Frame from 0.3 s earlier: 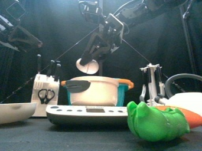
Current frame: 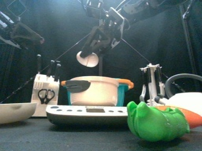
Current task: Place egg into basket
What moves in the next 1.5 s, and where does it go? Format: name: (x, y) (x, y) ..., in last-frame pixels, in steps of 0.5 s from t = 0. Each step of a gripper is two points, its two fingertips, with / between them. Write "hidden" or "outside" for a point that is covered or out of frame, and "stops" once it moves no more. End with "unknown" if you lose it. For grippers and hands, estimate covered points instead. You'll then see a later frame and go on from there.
white toy egg: (88, 59) (87, 61) (95, 77) hidden
right gripper: (82, 57)/(89, 60) (82, 59)/(88, 61) (89, 75)/(97, 76) (86, 76)/(98, 77)

